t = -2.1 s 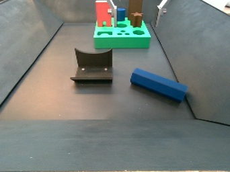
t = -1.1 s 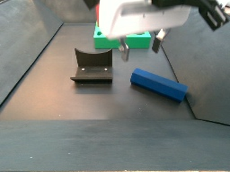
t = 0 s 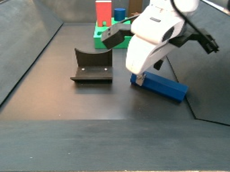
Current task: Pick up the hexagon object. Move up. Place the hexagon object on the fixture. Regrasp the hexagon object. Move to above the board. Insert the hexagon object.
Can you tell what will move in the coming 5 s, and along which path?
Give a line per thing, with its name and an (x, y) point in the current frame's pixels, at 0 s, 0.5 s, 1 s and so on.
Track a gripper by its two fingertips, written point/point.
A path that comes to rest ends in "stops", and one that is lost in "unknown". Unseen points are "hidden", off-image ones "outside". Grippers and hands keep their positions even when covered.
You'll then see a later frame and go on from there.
blue hexagonal prism: (159, 85) (159, 85) (159, 85) (159, 85) (161, 83) (163, 77) (166, 66) (171, 52) (177, 35) (168, 26) (148, 22)
gripper: (140, 83)/(155, 70) (138, 89)/(151, 75) (139, 92)/(151, 77) (143, 86)/(149, 80) (145, 85)/(150, 79) (145, 81)/(151, 74) (147, 71)/(153, 65) (149, 59)/(155, 53) (153, 42)/(159, 37) (147, 30)/(155, 26) (127, 28)/(139, 26)

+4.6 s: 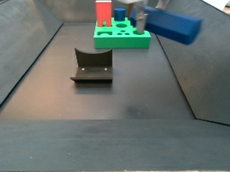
blue hexagonal prism: (165, 24) (144, 22) (123, 19) (102, 16) (98, 18) (94, 20) (94, 24) (94, 40) (94, 51) stops
gripper: (142, 30)/(151, 26) (123, 28)/(135, 26) (110, 27)/(123, 27) (97, 16)/(110, 17) (86, 13)/(99, 13) (88, 10)/(100, 10) (88, 12)/(101, 12) (90, 33)/(101, 33) (85, 43)/(105, 44) (80, 30)/(106, 30) (77, 11)/(106, 11)

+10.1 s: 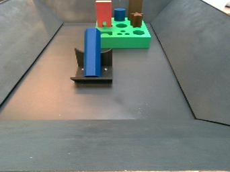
blue hexagonal prism: (92, 52) (92, 52) (92, 52) (92, 52) (92, 52) (93, 51) (89, 41) (85, 23) (82, 5) (78, 0) hidden
gripper: outside outside outside (80, 14)/(110, 12) (81, 33)/(108, 31) (87, 46)/(102, 45) (84, 34)/(96, 33) (80, 17)/(93, 16) outside outside outside

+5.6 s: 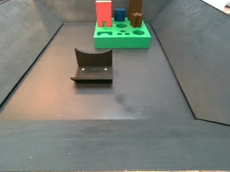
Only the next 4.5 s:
blue hexagonal prism: hidden hidden hidden (135, 0) (142, 7) (142, 10) (142, 12) (141, 13) (140, 14) (139, 15)
gripper: outside outside outside outside outside (137, 1)/(146, 2) (137, 2)/(146, 2) (137, 2)/(146, 3) (136, 3)/(145, 4) (135, 8)/(144, 9)

